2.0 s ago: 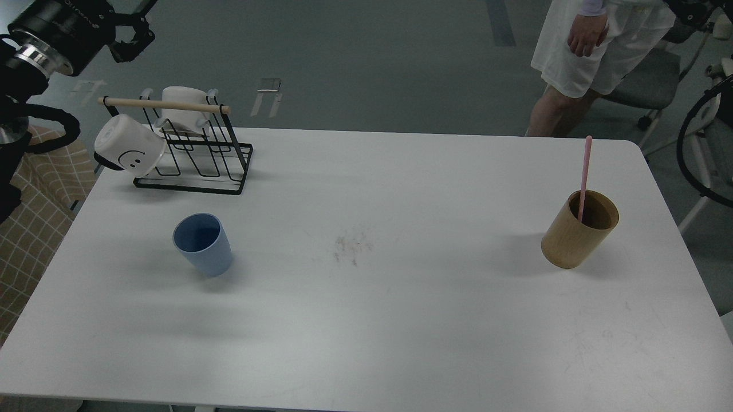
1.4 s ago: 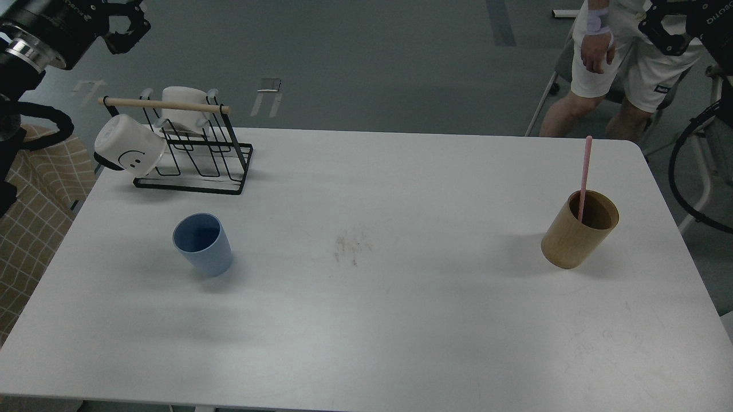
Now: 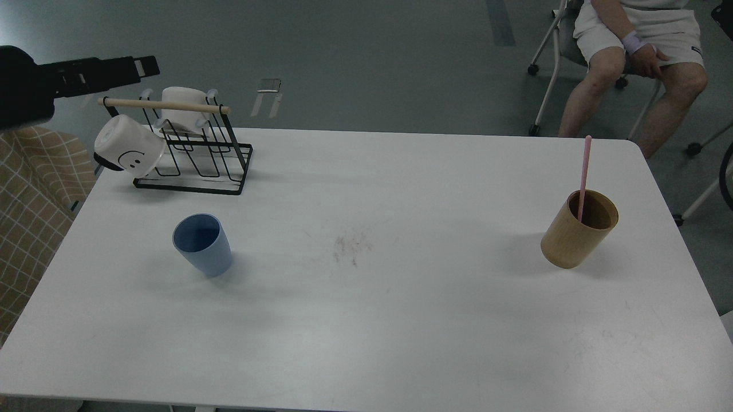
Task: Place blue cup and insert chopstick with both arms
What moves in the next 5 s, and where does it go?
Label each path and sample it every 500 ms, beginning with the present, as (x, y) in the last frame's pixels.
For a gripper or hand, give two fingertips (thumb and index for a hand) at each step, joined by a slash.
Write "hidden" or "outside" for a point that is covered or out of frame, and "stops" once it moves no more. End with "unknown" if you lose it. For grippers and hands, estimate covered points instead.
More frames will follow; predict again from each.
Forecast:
blue cup: (203, 244) (203, 244) (203, 244) (204, 244) (205, 244) (207, 243) (226, 215) (349, 171) (392, 222) (396, 248) (400, 255)
left gripper: (157, 70)/(152, 59) (223, 167)/(197, 148) (230, 226)/(204, 204) (230, 240)/(211, 223) (225, 245)/(212, 232) (227, 244)/(219, 238) (242, 219)/(234, 213) (365, 182)/(356, 175) (405, 238)/(397, 229) (410, 265)/(402, 252) (407, 261)/(390, 244)
hand on the left: (667, 58)/(659, 77) (670, 56)/(661, 74) (667, 81)/(657, 98) (664, 90)/(657, 106) (662, 96)/(658, 109) (661, 92)/(653, 104) (661, 92)/(653, 104) (662, 94)/(655, 105) (662, 94)/(655, 105) (662, 94)/(655, 105) (620, 92)/(609, 105)
hand on the right: outside outside outside outside (685, 95)/(699, 110) (653, 88)/(644, 106) (654, 88)/(643, 106) (654, 92)/(646, 109) (654, 93)/(646, 109) (654, 93)/(646, 109) (643, 94)/(637, 109)

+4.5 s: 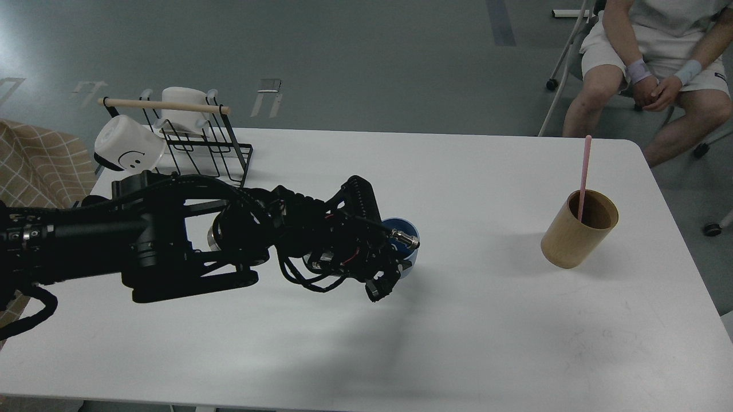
left gripper: (410, 265)/(402, 253) (407, 261)/(389, 244) (370, 12)/(362, 1) (204, 3)/(147, 0) (143, 2)/(58, 0) (156, 10)/(67, 0) (164, 14)/(74, 0) (170, 19)/(79, 0) (166, 17)/(76, 0) (161, 13)/(71, 0) (159, 10)/(70, 0)
right gripper: outside outside outside outside outside (615, 156)/(608, 143) (601, 166)/(596, 153) (584, 175)/(580, 163) (574, 177)/(572, 165) stops
hand on the left: (662, 94)/(655, 105) (619, 92)/(607, 105) (604, 94)/(598, 109) (619, 85)/(606, 98) (631, 84)/(616, 96) (638, 95)/(628, 108) (642, 100)/(624, 113) (639, 101)/(614, 113) (629, 101)/(606, 113) (630, 116)/(615, 130) (617, 120)/(603, 135)
hand on the right: (654, 93)/(646, 109) (643, 94)/(637, 109) (647, 95)/(643, 109) (679, 99)/(680, 114) (689, 105)/(693, 122) (682, 111)/(696, 129) (679, 115)/(700, 135) (676, 113)/(697, 133) (682, 123)/(695, 139) (681, 129)/(685, 147) (671, 134)/(676, 153)

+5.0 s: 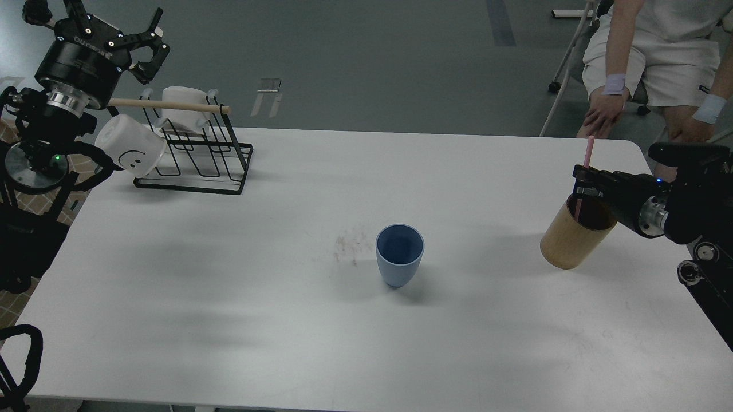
pink chopstick: (581, 196) (581, 181) (616, 127) (532, 80) (428, 134) (407, 174) (401, 191) (403, 198) (391, 211) (399, 219) (401, 221)
left gripper: (159, 10)/(70, 0) (157, 7)/(68, 0) (146, 0)/(58, 0) (137, 0)/(52, 0) stops
right gripper: (577, 175)/(576, 168) (581, 158)/(579, 151) (624, 101)/(622, 94) (539, 51)/(540, 43) (425, 106)/(426, 98) (400, 149)/(400, 141) (392, 164)/(392, 156) (394, 172)/(394, 164) (386, 182)/(399, 170) (432, 60)/(475, 53) (573, 7)/(624, 5)

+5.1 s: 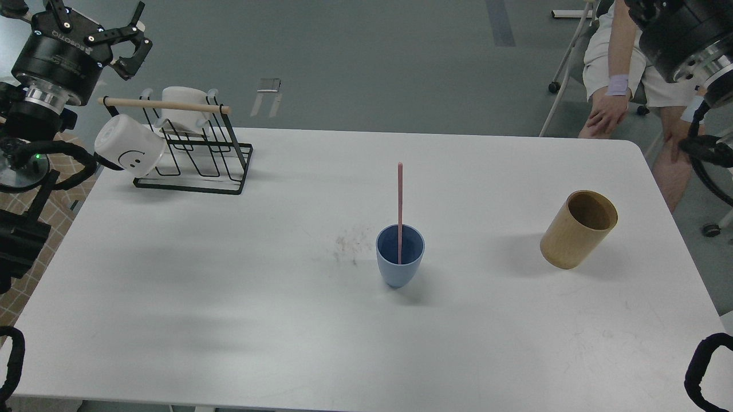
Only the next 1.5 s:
right gripper: (613, 0)/(664, 0) (641, 5)/(703, 0) (655, 11)/(722, 0) (665, 18)/(732, 0)

